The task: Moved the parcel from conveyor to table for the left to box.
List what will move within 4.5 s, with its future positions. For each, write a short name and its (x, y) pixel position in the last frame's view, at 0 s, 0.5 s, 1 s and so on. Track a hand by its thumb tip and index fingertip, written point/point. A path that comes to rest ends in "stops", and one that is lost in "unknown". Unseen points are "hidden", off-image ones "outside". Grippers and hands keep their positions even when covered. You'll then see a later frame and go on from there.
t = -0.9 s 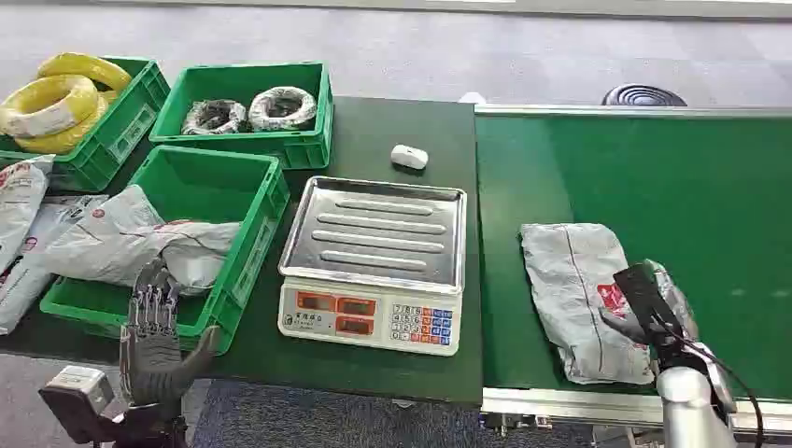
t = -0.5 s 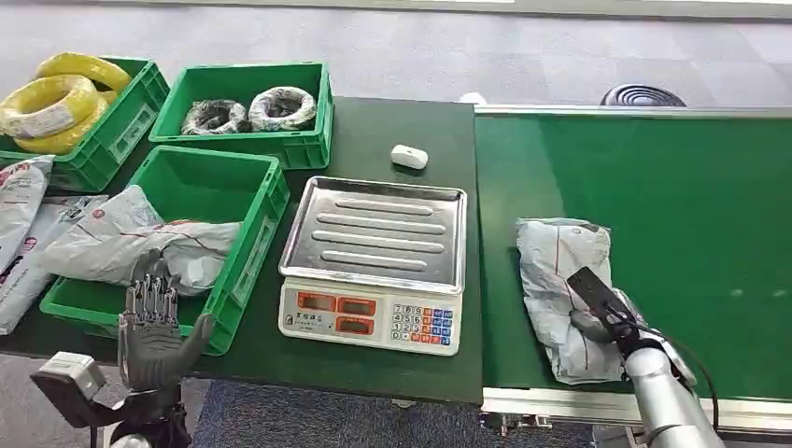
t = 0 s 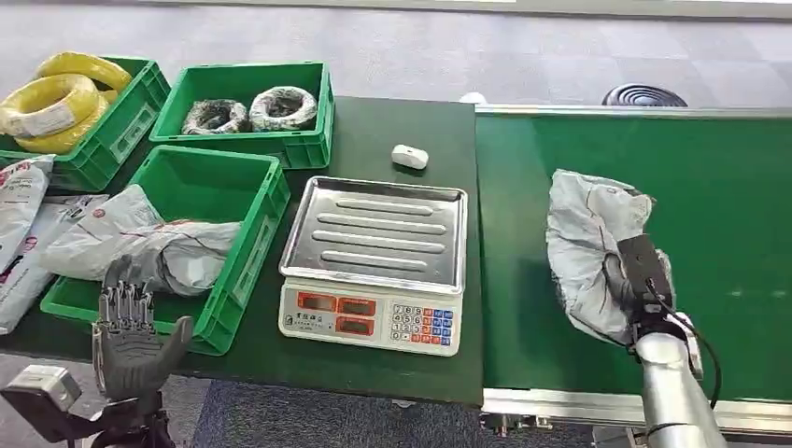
grey plastic parcel with red print: (599, 256) (571, 157) (415, 194) (392, 232) (384, 248) (349, 233) (259, 196) (168, 158) (174, 195) (177, 217)
left robot hand: (187, 319)/(144, 269) (199, 289)/(149, 228) (252, 254)/(206, 189) (317, 240)/(274, 161) (371, 243)/(350, 178) (363, 235)/(357, 194) (275, 194)/(252, 164) (187, 153)/(147, 135) (198, 174)/(139, 132) (204, 187)/(134, 130)
right robot hand: (609, 257)/(639, 248) (588, 174)/(612, 159) (439, 188)/(452, 161) (415, 205)/(433, 151) (491, 205)/(522, 156) (572, 210)/(612, 177) (559, 238)/(593, 207) (547, 266)/(575, 238) (545, 275)/(572, 248) (543, 280)/(570, 254)

